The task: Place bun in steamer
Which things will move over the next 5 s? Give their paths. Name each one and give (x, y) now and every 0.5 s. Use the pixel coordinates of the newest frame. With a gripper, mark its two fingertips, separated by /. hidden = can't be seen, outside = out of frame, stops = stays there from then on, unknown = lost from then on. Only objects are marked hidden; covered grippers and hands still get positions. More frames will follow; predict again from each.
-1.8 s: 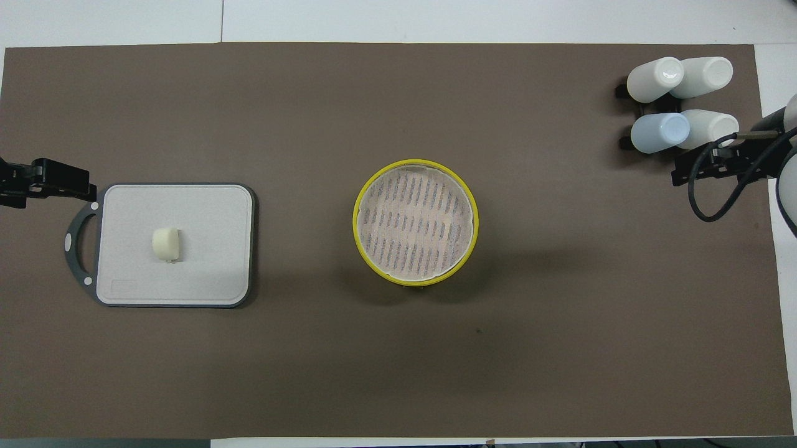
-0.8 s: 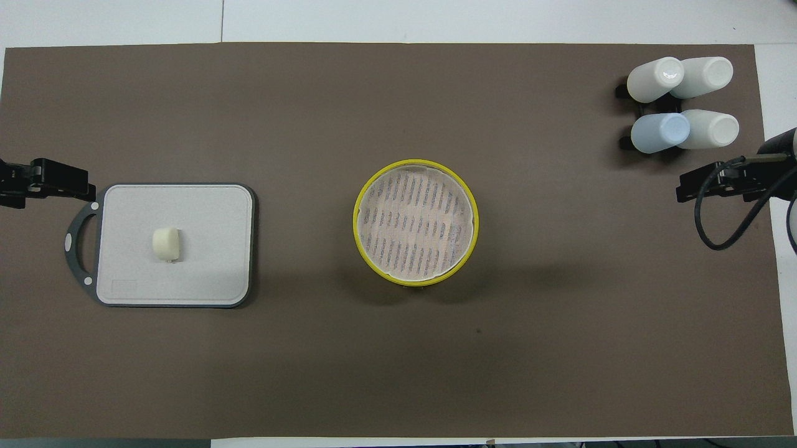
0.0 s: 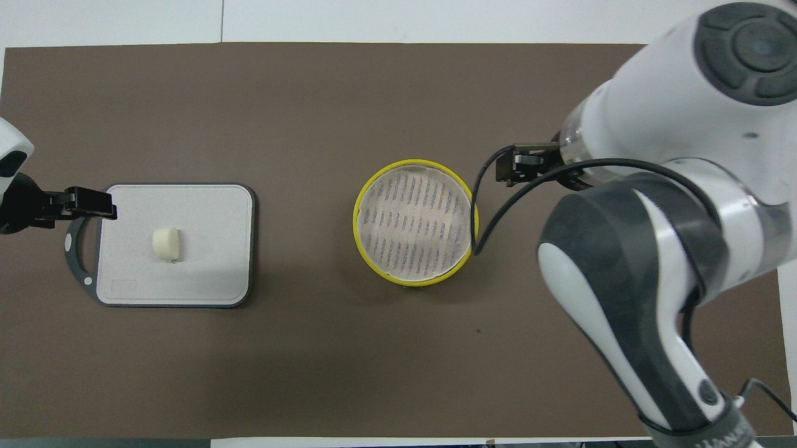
small white bun: (166, 244) (166, 244) (166, 244) (166, 244) (166, 245) (163, 244) (161, 231) (200, 210) (287, 194) hidden hidden
yellow-rimmed steamer lid: (415, 221) (415, 221) (415, 221) (415, 221) (416, 222) (431, 217) hidden hidden hidden hidden hidden
robot's left gripper: (108, 209)/(48, 217) (155, 233)/(106, 241) (175, 237)/(129, 244) (181, 235)/(138, 243) (184, 236)/(146, 243) (176, 239)/(159, 242) (166, 227)/(149, 231) (191, 208)/(172, 213) (283, 180)/(262, 189) (404, 201)/(383, 212) (426, 206)/(406, 215)
robot's right gripper: (562, 181)/(501, 179) (447, 192)/(395, 184) (386, 215)/(337, 207) (370, 214)/(325, 207) (368, 216)/(341, 211) (363, 213)/(359, 213) (423, 173)/(418, 172) (522, 134)/(516, 134) (551, 129)/(546, 130) (558, 130)/(553, 131) (557, 131)/(552, 132)

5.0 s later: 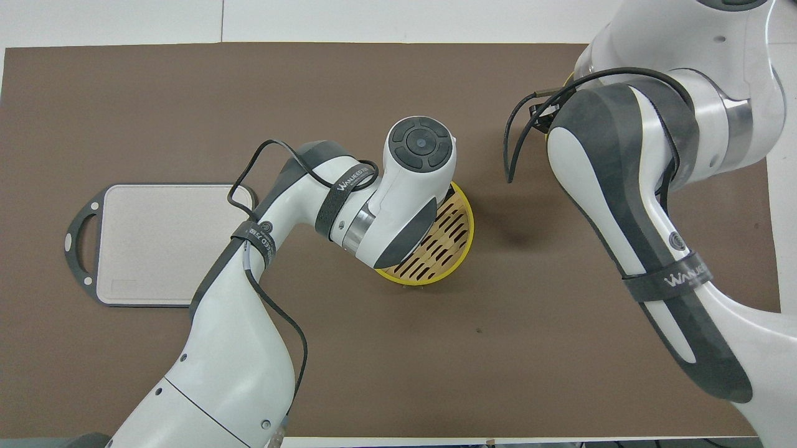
yellow-rimmed steamer lid: hidden hidden hidden hidden hidden (440, 209) (415, 214) (416, 213) (416, 215) (416, 219) (417, 223)
robot's left gripper: (424, 206)/(405, 215) (419, 215)/(398, 225) (425, 206)/(384, 225) (322, 152)/(276, 183) (123, 164)/(61, 187) (105, 205)/(40, 222) (96, 210)/(30, 224) (97, 196)/(32, 210) (95, 191)/(29, 205) stops
robot's right gripper: (557, 132)/(552, 132) (559, 135)/(554, 136) (560, 138)/(555, 138) (524, 148)/(519, 148) (420, 186)/(415, 186) (364, 208)/(360, 207) (355, 210)/(351, 209) (356, 207)/(352, 207) (357, 211)/(352, 211) (357, 217)/(353, 216) (369, 225)/(346, 223)

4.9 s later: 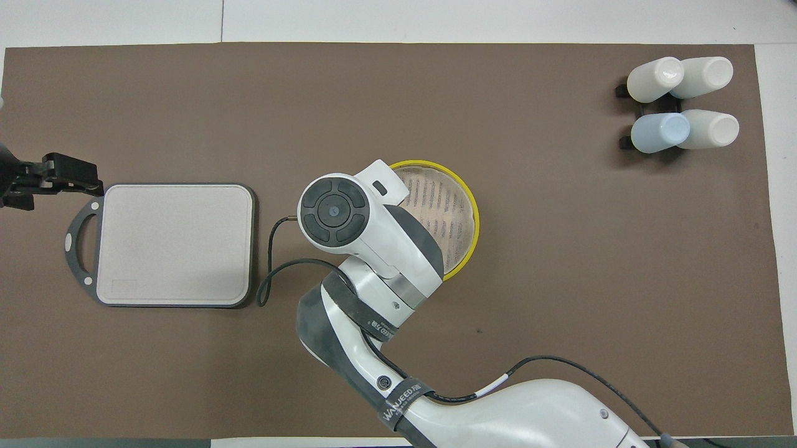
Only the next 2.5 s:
robot's right gripper: (365, 224)/(349, 224) (430, 188)/(377, 185) (553, 158)/(493, 167) (687, 158)/(624, 170) (742, 176)/(679, 182) (745, 174)/(682, 179)

